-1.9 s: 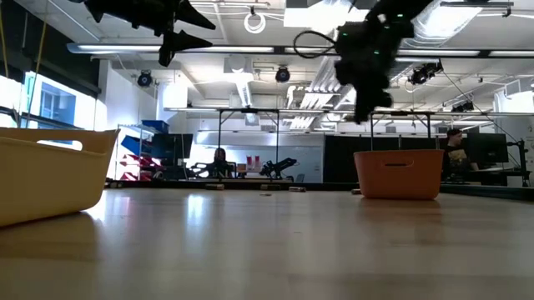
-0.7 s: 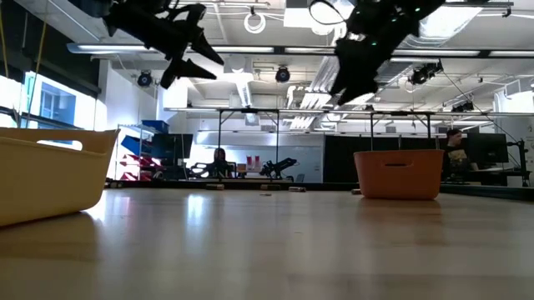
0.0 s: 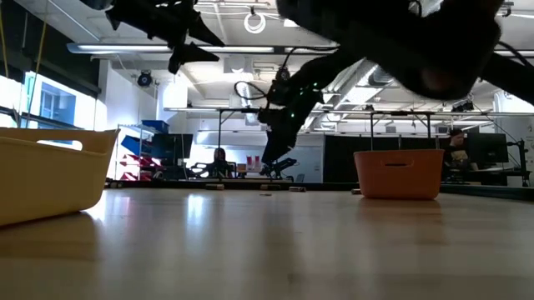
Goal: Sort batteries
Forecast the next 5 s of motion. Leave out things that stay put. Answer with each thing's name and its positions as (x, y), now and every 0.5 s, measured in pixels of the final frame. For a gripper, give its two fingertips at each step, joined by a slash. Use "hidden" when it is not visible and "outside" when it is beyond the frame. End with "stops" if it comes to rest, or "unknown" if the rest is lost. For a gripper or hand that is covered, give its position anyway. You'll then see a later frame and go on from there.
black and copper battery: (270, 187) (270, 187) (270, 187) (270, 187) (271, 187) (271, 187) (271, 181) (274, 153) (315, 146) (356, 139) hidden
robot's left gripper: (219, 59)/(224, 47) (218, 62)/(223, 49) (217, 63)/(222, 50) (215, 66)/(221, 54) (215, 66)/(221, 54) (215, 66)/(221, 54) (215, 66)/(221, 53) (209, 53)/(214, 41) (212, 54)/(216, 42) (212, 55)/(216, 43) (244, 70)/(247, 58)
robot's right gripper: (263, 160)/(267, 163) (269, 183)/(273, 184) (256, 161)/(260, 164) (266, 186)/(270, 188) (259, 166)/(262, 169) (273, 191)/(276, 192) (274, 190)/(274, 191) (269, 146)/(269, 146) (293, 129)/(293, 129) (348, 127)/(349, 128) (396, 148)/(399, 150)

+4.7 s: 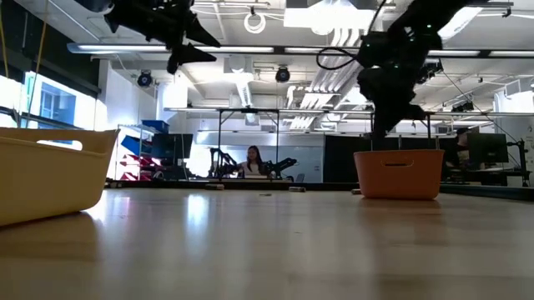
silver and black battery: (297, 189) (297, 189) (297, 189) (297, 189) hidden hidden (299, 189) (301, 189) (303, 189) (305, 189) (286, 160)
robot's left gripper: (216, 59)/(220, 47) (265, 81)/(269, 70) (288, 143)/(292, 143) (300, 174)/(300, 176) (295, 182)/(295, 180) (301, 173)/(301, 173) (289, 184)/(289, 184) (272, 112)/(272, 112) (235, 18)/(235, 18) (210, 48)/(210, 48) (170, 67)/(170, 67)
robot's right gripper: (374, 135)/(375, 136) (394, 147)/(404, 152) (371, 95)/(381, 104) (368, 91)/(379, 102) (367, 89)/(377, 101) (362, 86)/(373, 98) (359, 84)/(370, 97) (326, 111)/(332, 117) (300, 155)/(307, 158) (302, 185)/(310, 186) (310, 195)/(311, 195)

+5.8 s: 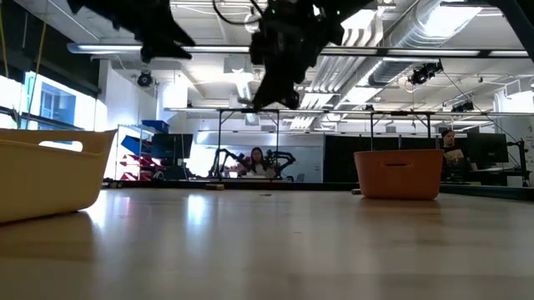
yellow plastic basket: (36, 174) (36, 174) (36, 174) (36, 174) (36, 174) (36, 174) (36, 174) (37, 174) (55, 168) (96, 166) (115, 167)
silver and black battery: (246, 102) (170, 28) (79, 52) hidden hidden hidden hidden hidden hidden hidden hidden
robot's left gripper: (192, 59)/(195, 48) outside outside outside outside (112, 44)/(110, 11) (74, 53)/(68, 8) (40, 167)/(61, 163) (104, 166)/(104, 166) (158, 167)/(158, 167) (178, 138)/(178, 138)
robot's right gripper: (258, 106)/(258, 106) (187, 37)/(187, 37) (98, 54)/(98, 54) (71, 85)/(80, 100) (140, 21)/(146, 40) (318, 117)/(318, 117) (387, 141)/(387, 141) (354, 71)/(354, 71) (349, 71)/(349, 71) (329, 119)/(329, 119) (335, 153)/(338, 155)

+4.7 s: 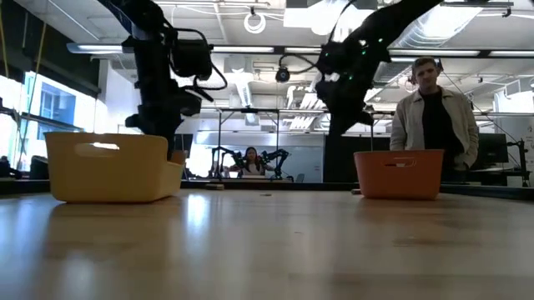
orange plastic basket: (399, 174) (399, 174) (404, 174) (414, 174) (418, 173) stops
silver and black battery: (359, 192) (359, 192) (359, 192) (359, 192) (359, 192) (352, 183) (341, 170) hidden hidden hidden hidden
robot's left gripper: (167, 160)/(167, 160) (194, 123)/(194, 123) (211, 114)/(211, 114) (214, 112)/(214, 112) (216, 110)/(216, 110) (224, 103)/(224, 103) (214, 54)/(214, 54) (198, 15)/(198, 15) outside outside outside
robot's right gripper: (330, 140)/(330, 140) (336, 164)/(342, 166) (360, 180)/(360, 180) (373, 169)/(373, 169) (360, 178)/(358, 179) (362, 192)/(355, 192) (358, 194)/(357, 194) (272, 123)/(272, 123) (163, 85)/(163, 85) (135, 138)/(138, 141) (147, 105)/(161, 118)

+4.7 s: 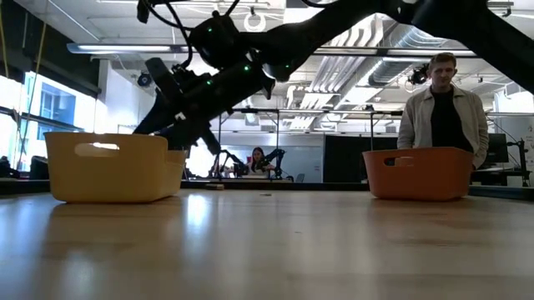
orange plastic basket: (418, 173) (418, 173) (418, 173) (418, 173) (418, 173) (418, 173) (418, 173) (418, 173) (408, 173) (354, 173) (319, 172)
black and copper battery: (215, 187) (215, 187) (215, 187) (215, 187) (216, 187) (219, 180) (230, 150) (241, 119) (248, 91) (241, 79) (269, 72)
robot's left gripper: outside outside (204, 53)/(204, 53) (216, 140)/(218, 139) (213, 179)/(213, 178) (213, 188)/(213, 189) (214, 181)/(214, 181) (256, 105)/(256, 104) (245, 99)/(245, 98) (240, 80)/(240, 79) (257, 73)/(257, 71)
robot's right gripper: (135, 133)/(145, 143) (190, 95)/(201, 106) (282, 117)/(288, 125) (314, 102)/(319, 113) (301, 92)/(307, 104) (299, 91)/(305, 102) (306, 79)/(311, 90) (393, 136)/(399, 138) (378, 182)/(378, 182) (283, 158)/(283, 158) (336, 93)/(336, 93)

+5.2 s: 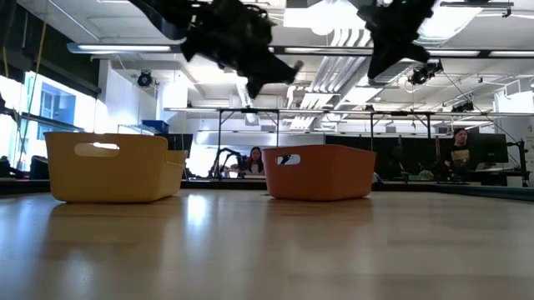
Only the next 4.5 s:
black and copper battery: (295, 69) (310, 105) hidden hidden hidden hidden hidden hidden hidden hidden
robot's left gripper: (290, 78)/(290, 76) (311, 114)/(315, 100) (187, 118)/(199, 115) (139, 165)/(153, 167) (134, 161)/(149, 162) (119, 164)/(135, 166) (123, 180)/(137, 181) (127, 172)/(137, 173) (127, 177)/(137, 178) (132, 181)/(143, 182)
robot's right gripper: (367, 78)/(367, 78) (364, 81)/(364, 81) (357, 80)/(357, 80) (333, 82)/(333, 82) (334, 90)/(334, 90) (318, 105)/(318, 105) (313, 106)/(313, 106) stops

